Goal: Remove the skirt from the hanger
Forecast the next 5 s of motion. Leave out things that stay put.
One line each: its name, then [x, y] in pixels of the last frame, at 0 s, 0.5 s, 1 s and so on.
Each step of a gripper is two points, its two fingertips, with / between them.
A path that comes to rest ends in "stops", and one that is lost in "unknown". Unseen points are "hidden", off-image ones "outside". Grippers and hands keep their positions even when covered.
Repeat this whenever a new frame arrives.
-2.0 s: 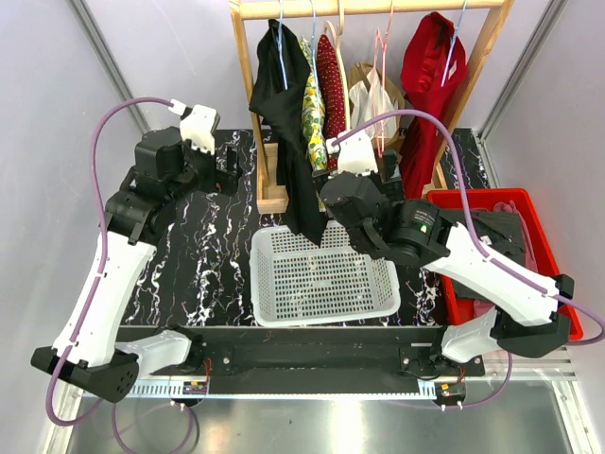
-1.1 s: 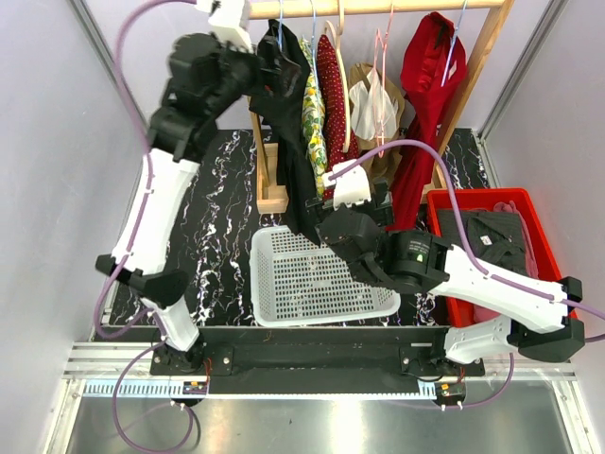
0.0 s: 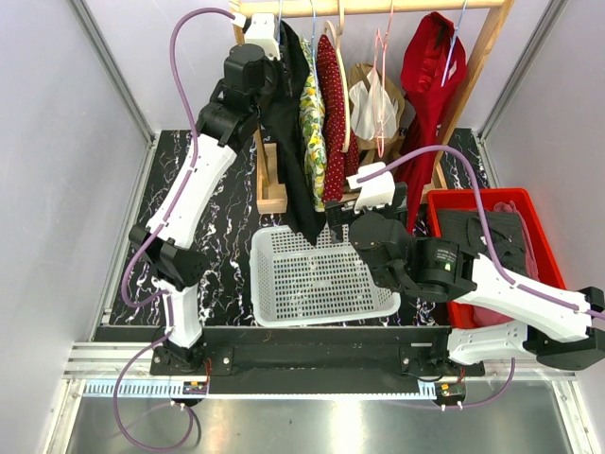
black pleated skirt: [290, 128] [270, 137] [231, 170] [195, 238] [189, 258] [189, 261] [189, 262] [245, 221] [276, 229] [288, 236] [285, 234]
light blue wire hanger: [282, 57] [261, 66] [225, 78] [206, 175] [209, 209] [210, 212] [210, 211] [224, 161] [242, 142] [301, 115] [273, 91]
robot's left gripper: [278, 73]/[287, 73] [273, 66]/[273, 66] [227, 72]/[228, 72] [208, 185]/[209, 185] [210, 211]/[210, 212] [211, 212]/[212, 213] [211, 210]/[212, 210] [194, 193]/[195, 194] [212, 182]/[213, 182] [288, 134]/[288, 135] [252, 103]/[253, 104]
robot's right gripper: [337, 208]/[378, 198] [334, 212]/[374, 201] [323, 216]/[362, 203] [327, 203]/[369, 193] [291, 208]/[331, 196] [257, 204]/[295, 191] [254, 211]/[258, 210] [350, 149]/[350, 149] [355, 146]/[355, 146] [325, 162]/[325, 162] [333, 143]/[333, 143]

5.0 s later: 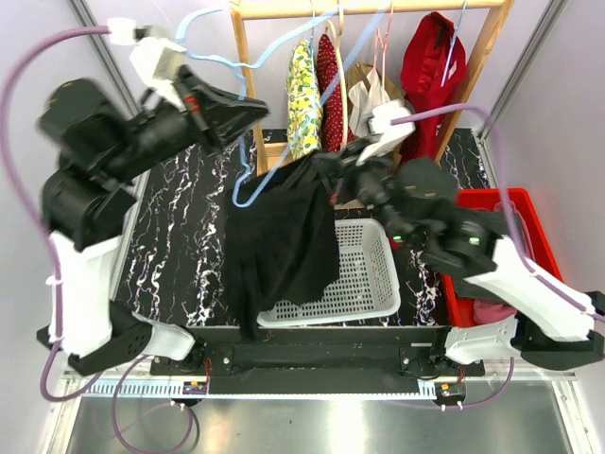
black pleated skirt: [281, 235] [325, 233] [332, 236] [308, 265] [307, 274] [312, 274] stops
light blue wire hanger: [274, 90] [261, 103] [251, 125] [238, 169] [223, 189] [242, 135] [250, 115] [217, 166] [201, 199] [196, 200] [194, 195]
robot's left gripper: [266, 105]/[266, 106] [209, 116]/[210, 117] [230, 137]/[231, 138] [221, 148]/[222, 148] [211, 198]/[211, 198] [229, 140]/[230, 140] [251, 115]/[252, 116] [197, 148]/[198, 148] [198, 201]/[199, 202] [198, 192]/[199, 193] [201, 187]/[202, 187]
robot's right gripper: [318, 155]/[318, 155] [386, 123]/[386, 123] [305, 158]/[305, 158] [329, 223]/[329, 223] [361, 259]/[361, 259] [364, 266]/[392, 265] [352, 256]/[379, 252] [293, 168]/[328, 162] [285, 108]/[319, 105] [258, 139]/[289, 133] [259, 138]/[290, 133]

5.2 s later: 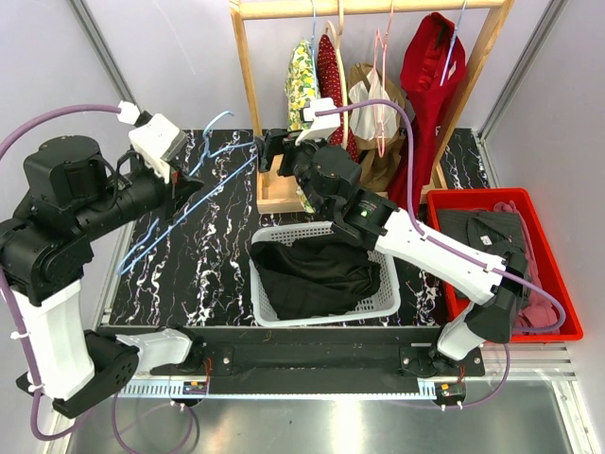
light blue wire hanger: [194, 194] [223, 134] [236, 91] [255, 81] [257, 76] [259, 83] stops
robot's left gripper: [204, 180]/[205, 181] [242, 121]/[243, 121] [235, 80]/[236, 80] [251, 76]/[251, 76] [252, 70]/[253, 70] [256, 78]/[256, 78] [228, 79]/[256, 82] [275, 70]/[301, 79] [318, 98]/[337, 105] [312, 92]/[330, 98] [313, 108]/[316, 109]
robot's right gripper: [259, 138]/[295, 132] [321, 126]/[363, 123] [331, 149]/[369, 144] [335, 155]/[371, 151] [332, 162]/[366, 157] [338, 162]/[372, 157] [341, 164]/[374, 159] [338, 170]/[372, 165] [349, 175]/[383, 172] [353, 177]/[387, 173] [354, 178]/[387, 174]

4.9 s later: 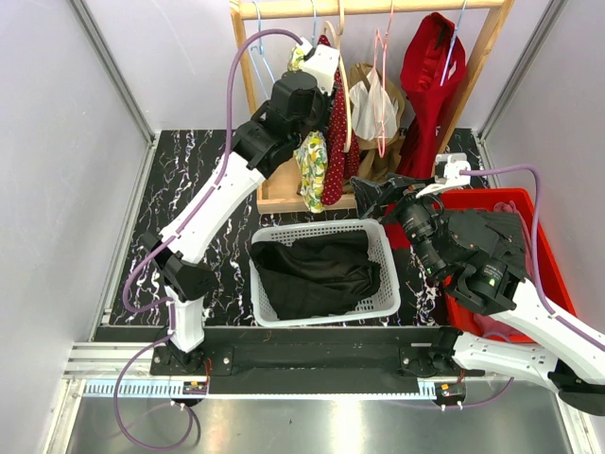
lemon print skirt: [309, 128] [303, 125] [290, 114] [282, 126] [258, 191] [246, 222] [242, 233] [258, 231] [301, 237] [344, 243] [356, 245]
light blue wire hanger: [313, 74] [314, 74] [295, 66] [274, 79] [259, 137] [241, 167] [234, 177] [238, 171] [240, 172] [243, 174] [235, 163]
red polka-dot skirt: [337, 121] [326, 121] [328, 120] [330, 119] [333, 121] [332, 119] [331, 119] [328, 119] stops
wooden hanger: [339, 78] [332, 76] [336, 77] [337, 78] [339, 78] [341, 78] [338, 78] [333, 77] stops
robot's left gripper: [312, 102]/[326, 106] [304, 106]/[305, 106] [286, 92]/[287, 93] [265, 90]/[266, 90] [252, 157]/[252, 157] [175, 209]/[175, 210] [191, 211]/[191, 212] [205, 196]/[206, 196] [222, 189]/[223, 189] [218, 184]/[219, 185] [204, 204]/[204, 205]
robot's right gripper: [354, 177]/[387, 174] [354, 178]/[386, 175] [352, 181]/[384, 178] [349, 182]/[381, 179] [343, 182]/[379, 178] [316, 193]/[347, 186] [307, 194]/[325, 188] [319, 187]/[319, 187] [400, 159]/[400, 159] [416, 170]/[416, 170] [363, 169]/[363, 169]

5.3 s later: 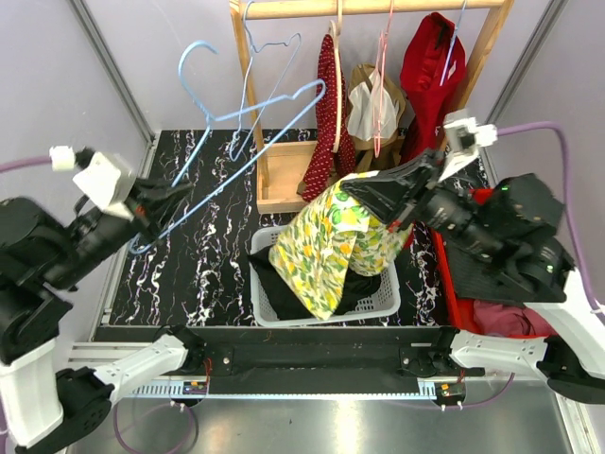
lemon print skirt: [337, 244] [337, 267] [333, 277] [333, 280] [334, 281] [336, 280] [338, 278] [339, 278] [339, 278] [336, 281] [335, 282]
light blue wire hanger: [222, 147] [248, 121] [261, 104] [268, 86] [271, 75] [269, 79] stops
robot's left gripper: [196, 180]/[196, 181] [241, 148]/[242, 148] [240, 124]/[241, 125] [258, 105]/[259, 105] [263, 92]/[264, 93] [261, 101]/[262, 101] [227, 102]/[269, 112] [222, 68]/[271, 82] [294, 72]/[338, 95] [303, 74]/[345, 94] [316, 87]/[355, 106]
robot's right gripper: [341, 180]/[341, 180] [327, 215]/[327, 215] [311, 242]/[311, 242] [315, 258]/[315, 258] [327, 269]/[327, 269] [335, 264]/[335, 264] [332, 254]/[342, 251] [344, 232]/[371, 225] [346, 250]/[346, 250] [327, 280]/[327, 280] [315, 287]/[331, 287]

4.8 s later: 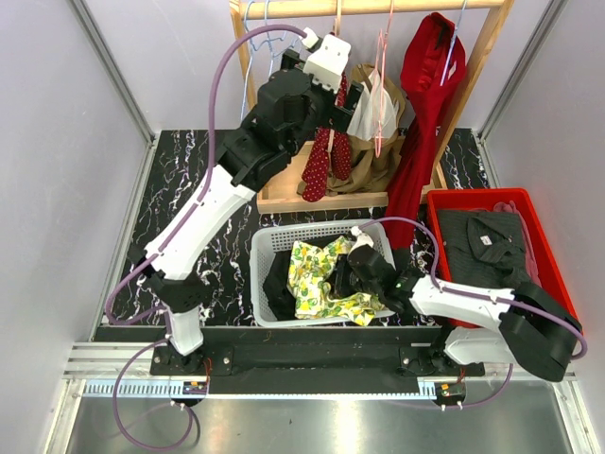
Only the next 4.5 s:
red polka-dot skirt: [328, 121] [325, 117] [325, 114] [308, 119] [302, 139] [304, 157] [307, 165] stops
wooden hanger: [336, 78] [332, 74] [329, 70] [307, 66] [302, 80] [308, 97] stops
robot's left gripper: [308, 79]/[349, 99] [327, 95]/[339, 100] [320, 90]/[322, 91] [306, 89]/[307, 90] [256, 113]/[257, 114] [273, 136]/[274, 137] stops
robot's right gripper: [323, 286]/[327, 287] [318, 287]/[332, 288] [321, 284]/[334, 284] [326, 278]/[341, 276] [323, 241]/[346, 233] [284, 232]/[300, 221] [250, 238]/[265, 225] [247, 254]/[265, 236] [264, 248]/[294, 224] [276, 217]/[293, 206]

